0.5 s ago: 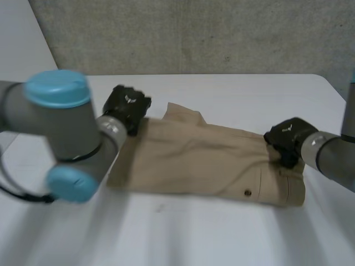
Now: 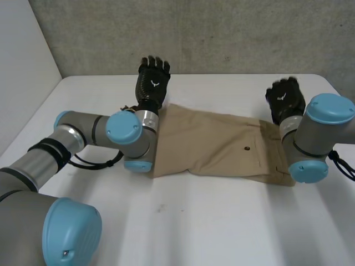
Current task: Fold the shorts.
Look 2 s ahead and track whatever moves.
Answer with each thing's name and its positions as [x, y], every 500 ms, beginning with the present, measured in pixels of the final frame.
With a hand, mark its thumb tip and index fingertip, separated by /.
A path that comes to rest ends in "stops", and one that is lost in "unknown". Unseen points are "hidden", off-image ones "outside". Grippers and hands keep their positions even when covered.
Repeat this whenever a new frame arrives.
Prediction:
khaki shorts: [208, 144] [208, 144] [217, 147] [215, 152] [202, 157]
left robot hand: [163, 108]/[167, 62] [144, 136]/[149, 83] [132, 157]/[137, 102] [143, 156]/[149, 102] [168, 144]/[174, 92]
right robot hand: [275, 121]/[268, 92] [278, 164]/[271, 129] [295, 171]/[290, 151] [281, 158]/[274, 138] [240, 145]/[226, 109]

